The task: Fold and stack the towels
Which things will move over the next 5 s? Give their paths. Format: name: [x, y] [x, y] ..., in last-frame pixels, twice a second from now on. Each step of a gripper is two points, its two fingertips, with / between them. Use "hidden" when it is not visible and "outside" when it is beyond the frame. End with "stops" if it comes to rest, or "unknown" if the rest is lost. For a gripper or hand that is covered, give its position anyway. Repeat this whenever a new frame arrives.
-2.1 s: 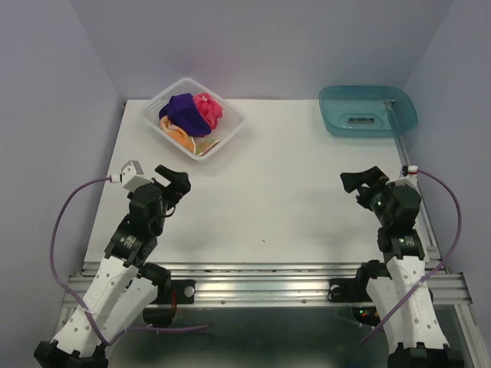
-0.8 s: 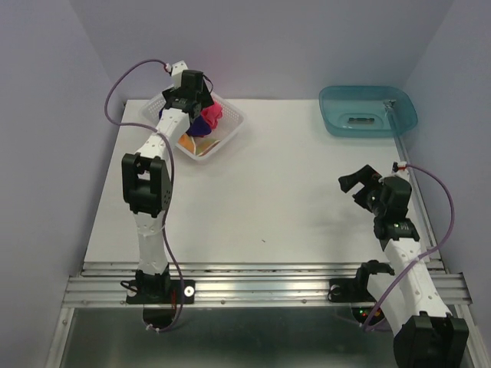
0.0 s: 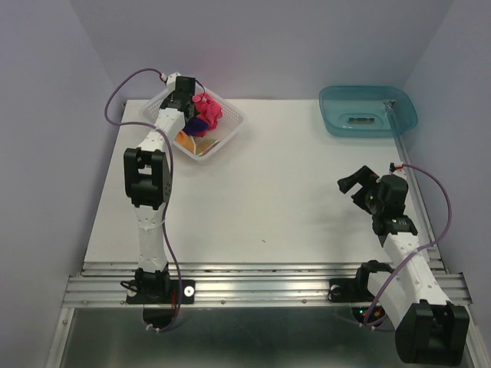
purple towel: [186, 116] [189, 110] [189, 71] [240, 108] [281, 170] [259, 182] [259, 182] [259, 182] [258, 183] [255, 188] [256, 192]
robot's left gripper: [188, 117]/[188, 117] [191, 100]/[191, 100] [188, 31]/[188, 31] [252, 68]/[252, 68] [243, 158]/[262, 156] [210, 175]/[231, 167] [220, 198]/[242, 193] [213, 199]/[235, 191] [214, 202]/[236, 195] [204, 212]/[224, 202] [220, 229]/[239, 223]
robot's right gripper: [338, 180]/[355, 193] [339, 179]/[356, 193] [340, 178]/[357, 191] [341, 178]/[358, 191] [338, 181]/[355, 192] [308, 194]/[328, 200] [287, 204]/[305, 206] [288, 201]/[293, 201] [271, 209]/[271, 209] [234, 232]/[236, 231] [245, 205]/[267, 200]

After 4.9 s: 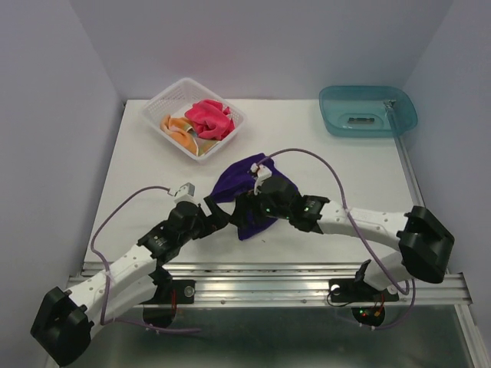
purple towel: [255, 192] [258, 192] [258, 192] [257, 192] [257, 192] [256, 189] [256, 187] [255, 185] [288, 129] [276, 167] [274, 185]
robot's left gripper: [211, 224]/[230, 216] [228, 234]/[249, 229] [237, 231]/[237, 231] [237, 228]/[237, 228] [237, 228]/[237, 228] [241, 205]/[241, 205] [219, 137]/[219, 137] [221, 123]/[221, 123] [222, 107]/[222, 107] [218, 137]/[218, 137] [238, 108]/[238, 108]
robot's right gripper: [230, 219]/[249, 210] [283, 191]/[306, 195] [288, 194]/[310, 201] [283, 198]/[297, 203] [291, 203]/[297, 206] [297, 180]/[297, 180] [324, 118]/[324, 118] [316, 118]/[316, 118] [351, 79]/[351, 79] [362, 109]/[362, 109] [340, 100]/[340, 100]

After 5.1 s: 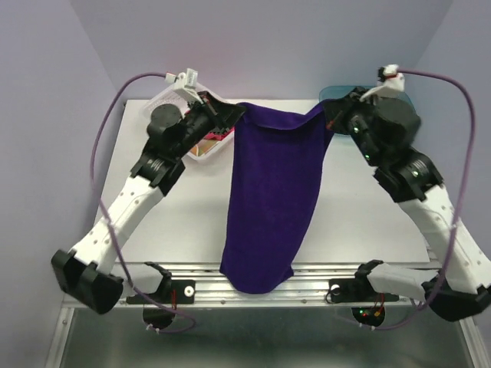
purple towel: [274, 188] [274, 163] [273, 166] [272, 177] [271, 186] [271, 189] stops
robot's left gripper: [244, 106]/[244, 106] [243, 105]/[243, 105] [245, 112]/[245, 112] [238, 129]/[238, 129] [234, 159]/[234, 159] [233, 174]/[233, 174] [233, 194]/[233, 194] [230, 198]/[230, 198] [231, 206]/[231, 206] [228, 211]/[230, 210] [212, 212]/[228, 206]
robot's right gripper: [326, 99]/[326, 99] [322, 105]/[322, 105] [319, 111]/[319, 111] [316, 129]/[316, 129] [308, 156]/[308, 156] [308, 171]/[308, 171] [306, 192]/[306, 192] [304, 200]/[304, 200] [304, 205]/[304, 205] [302, 213]/[306, 214] [305, 213]/[316, 217]

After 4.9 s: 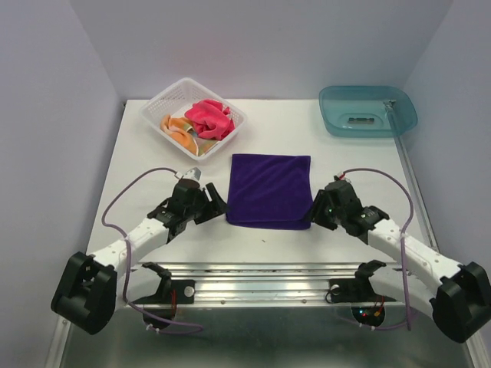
purple towel: [270, 192] [270, 192] [270, 192] [270, 192] [270, 192] [268, 194] [265, 199] [264, 201] [264, 203] [265, 212] [265, 216]
robot's left gripper: [214, 214]/[229, 208] [217, 219]/[233, 213] [227, 214]/[233, 213] [229, 214]/[230, 214] [228, 214]/[228, 213] [226, 215]/[227, 215] [224, 228]/[224, 227] [219, 220]/[230, 216] [239, 222]/[242, 221] [240, 242]/[247, 241] [207, 197]/[230, 188]
robot's right gripper: [304, 216]/[314, 220] [306, 218]/[318, 222] [305, 211]/[314, 215] [308, 211]/[308, 211] [303, 212]/[303, 212] [307, 224]/[310, 226] [304, 218]/[317, 222] [292, 218]/[301, 220] [296, 225]/[304, 227] [300, 236]/[308, 239] [294, 194]/[316, 202]

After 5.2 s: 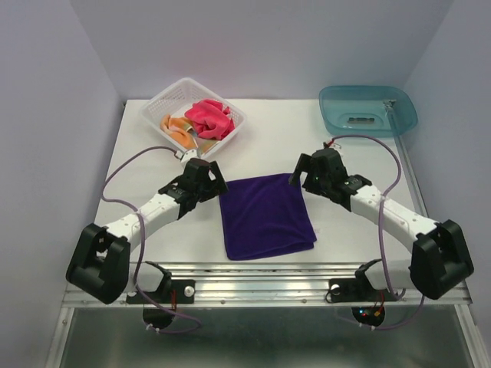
purple towel: [265, 217] [265, 217] [265, 217] [265, 217] [265, 217] [265, 216] [264, 212] [265, 216] [266, 222] [266, 225] [266, 227]
robot's left gripper: [203, 194]/[225, 186] [211, 190]/[226, 185] [217, 189]/[221, 187] [222, 187]/[222, 187] [221, 186]/[221, 186] [221, 186]/[221, 186] [219, 180]/[219, 180] [220, 193]/[220, 193] [222, 211]/[222, 211] [222, 224]/[222, 224] [223, 231]/[223, 231]
robot's right gripper: [291, 179]/[314, 187] [298, 177]/[319, 185] [297, 178]/[317, 186] [294, 177]/[305, 180] [298, 175]/[305, 177] [296, 173]/[298, 174] [296, 170]/[296, 170] [302, 182]/[302, 182] [305, 198]/[305, 198] [307, 210]/[307, 210] [309, 220]/[309, 220]

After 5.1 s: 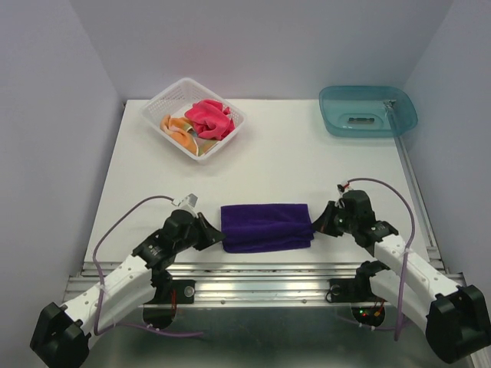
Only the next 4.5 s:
purple towel: [266, 228] [266, 229] [266, 229] [266, 229] [266, 229] [266, 229] [266, 229] [262, 223] [276, 189] [293, 149]
robot's left gripper: [224, 236]/[224, 236] [217, 250]/[234, 244] [215, 239]/[233, 233] [211, 230]/[231, 224] [210, 228]/[230, 222] [209, 226]/[228, 220] [207, 226]/[227, 220] [203, 222]/[224, 215] [200, 213]/[222, 205] [196, 195]/[219, 186]
robot's right gripper: [309, 226]/[309, 226] [305, 232]/[314, 236] [302, 221]/[322, 229] [294, 233]/[318, 236] [299, 230]/[323, 233] [296, 227]/[316, 231] [297, 231]/[307, 232] [294, 222]/[294, 222] [300, 166]/[300, 166] [312, 122]/[312, 122]

